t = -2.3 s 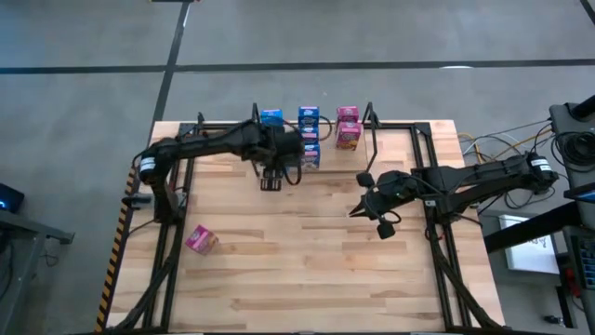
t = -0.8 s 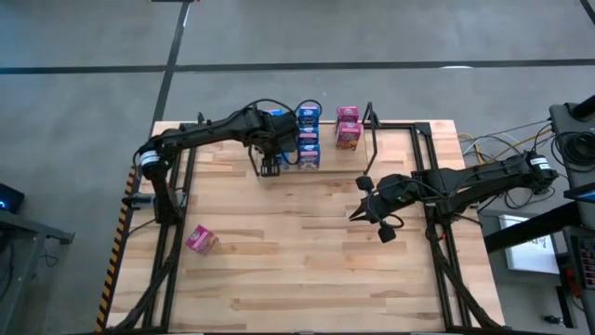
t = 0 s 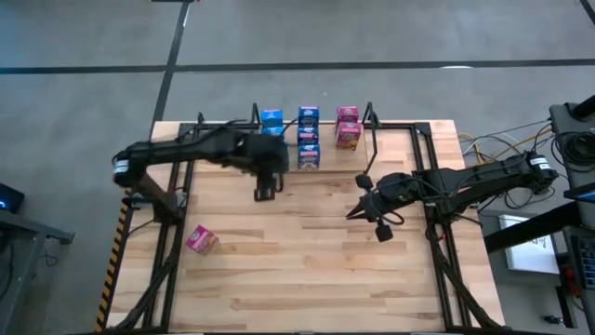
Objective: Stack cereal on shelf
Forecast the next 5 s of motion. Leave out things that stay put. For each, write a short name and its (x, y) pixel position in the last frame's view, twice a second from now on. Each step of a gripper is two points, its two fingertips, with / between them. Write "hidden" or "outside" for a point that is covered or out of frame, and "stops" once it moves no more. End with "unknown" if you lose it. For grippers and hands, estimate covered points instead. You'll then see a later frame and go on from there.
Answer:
robot's left gripper: (277, 166)/(277, 178) (279, 202)/(280, 215) (281, 219)/(281, 232) (280, 225)/(279, 239) (281, 228)/(280, 241) (271, 221)/(271, 232) (257, 198)/(259, 207) (257, 196)/(258, 204) (250, 184)/(253, 192) (248, 181)/(251, 189) (247, 180)/(250, 188)
robot's right gripper: (347, 219)/(346, 219) (339, 203)/(339, 203) (339, 181)/(339, 181) (333, 180)/(333, 180) (317, 183)/(317, 183) (316, 178)/(316, 178) (317, 179)/(317, 179) (313, 173)/(313, 173) (294, 152)/(294, 152) (289, 146)/(289, 146) (289, 147)/(289, 146)

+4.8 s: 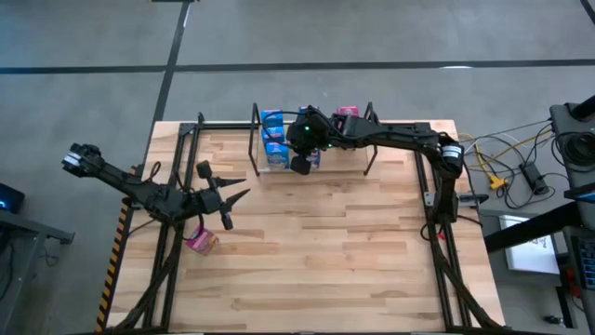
robot's right gripper: (289, 146)/(289, 146) (290, 147)/(290, 147) (293, 149)/(293, 149) (287, 145)/(287, 145) (288, 149)/(288, 149) (285, 148)/(285, 148) (282, 147)/(282, 147) (274, 144)/(274, 144) (270, 146)/(270, 146) (270, 146)/(270, 146) (273, 130)/(273, 130)

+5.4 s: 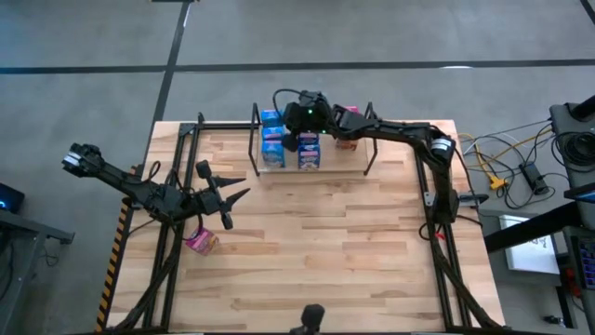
robot's left gripper: (246, 180)/(249, 187) (246, 180)/(249, 187) (258, 183)/(260, 189) (222, 215)/(226, 219) (202, 232)/(214, 240) (197, 231)/(210, 239) (199, 232)/(211, 240) (194, 230)/(208, 239) (197, 231)/(209, 240) stops
robot's right gripper: (279, 118)/(279, 118) (280, 125)/(280, 125) (301, 170)/(301, 170) (323, 174)/(323, 174) stops

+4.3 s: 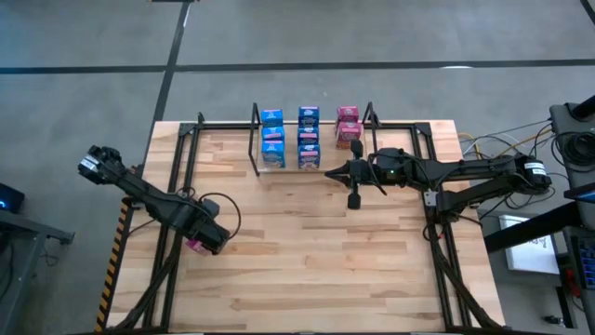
pink cereal box: (203, 241) (203, 241) (204, 242) (245, 240) (299, 212) (301, 206) (318, 186) (335, 166) (340, 157) (345, 157) (347, 156)
robot's left gripper: (197, 231)/(209, 240) (197, 232)/(209, 240) (199, 233)/(207, 239) (234, 234)/(238, 242) (284, 209)/(285, 220) (290, 202)/(292, 213) (303, 189)/(305, 200) (320, 160)/(323, 170) (328, 151)/(330, 162) (337, 152)/(339, 162) (341, 152)/(343, 162)
robot's right gripper: (324, 175)/(324, 175) (324, 175)/(324, 175) (325, 175)/(325, 175) (327, 177)/(327, 177) (340, 196)/(340, 196) (349, 200)/(349, 200) (358, 213)/(358, 213) (368, 217)/(368, 217) stops

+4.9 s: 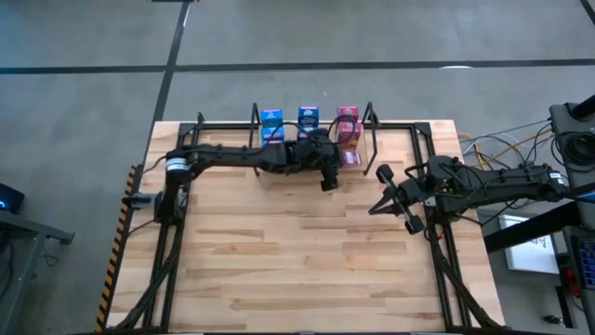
robot's left gripper: (340, 153)/(342, 163) (339, 146)/(342, 158) (338, 147)/(341, 160) (330, 174)/(332, 184) (311, 210)/(311, 220) (307, 216)/(307, 226) (297, 203)/(298, 213) (287, 190)/(289, 200) stops
robot's right gripper: (369, 214)/(369, 214) (368, 213)/(368, 213) (366, 207)/(366, 207) (360, 190)/(360, 190) (359, 185)/(359, 185) (353, 183)/(353, 183) (355, 169)/(355, 169) (352, 151)/(352, 148) (349, 151)/(348, 135) stops

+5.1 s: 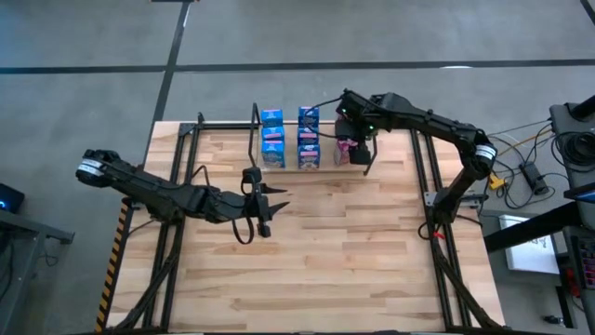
robot's left gripper: (287, 191)/(289, 201) (287, 191)/(289, 201) (287, 191)/(289, 201) (287, 192)/(289, 201) (287, 192)/(289, 201) (288, 191)/(289, 200) (288, 191)/(290, 200) (288, 191)/(290, 201) (288, 191)/(290, 200) (280, 192)/(282, 201) (256, 184)/(258, 194)
robot's right gripper: (349, 150)/(348, 135) (346, 154)/(346, 141) (345, 153)/(347, 142) (346, 153)/(346, 143) (345, 153)/(346, 142) (347, 156)/(347, 146) (346, 155)/(346, 145) (345, 155)/(345, 145) (345, 155)/(345, 144) (344, 157)/(345, 144) (333, 178)/(332, 162)

